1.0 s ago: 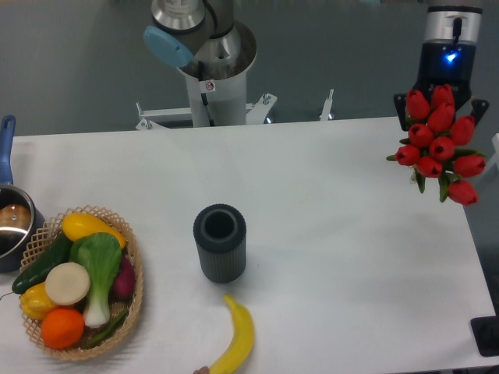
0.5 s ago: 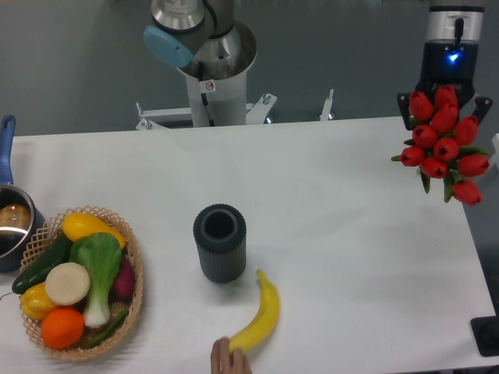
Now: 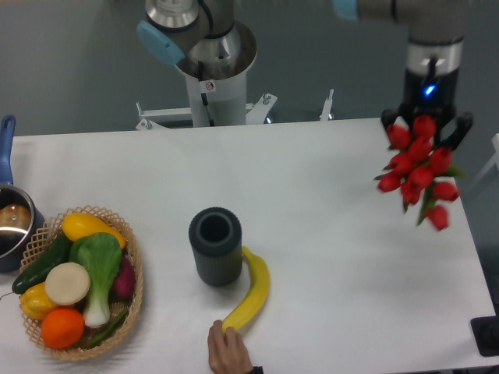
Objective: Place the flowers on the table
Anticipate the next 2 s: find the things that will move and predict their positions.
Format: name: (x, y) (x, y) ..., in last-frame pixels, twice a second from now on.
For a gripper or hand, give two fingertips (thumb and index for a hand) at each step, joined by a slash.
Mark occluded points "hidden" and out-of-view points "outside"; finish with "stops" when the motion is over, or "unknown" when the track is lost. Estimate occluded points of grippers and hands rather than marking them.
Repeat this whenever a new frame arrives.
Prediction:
red tulip bouquet: (420, 169) (372, 216) (357, 240) (347, 259) (340, 268)
yellow banana: (253, 292) (228, 344) (172, 337) (166, 332) (169, 332)
dark ribbed cylindrical vase: (216, 246) (203, 255) stops
human hand: (231, 330)/(218, 322) (190, 372)/(181, 364) (185, 364)/(191, 355) (190, 362)/(202, 355) outside
gripper: (434, 165)/(408, 163) (391, 204)/(369, 199) (376, 229)/(356, 221) (366, 248)/(346, 240) (365, 250)/(342, 241)

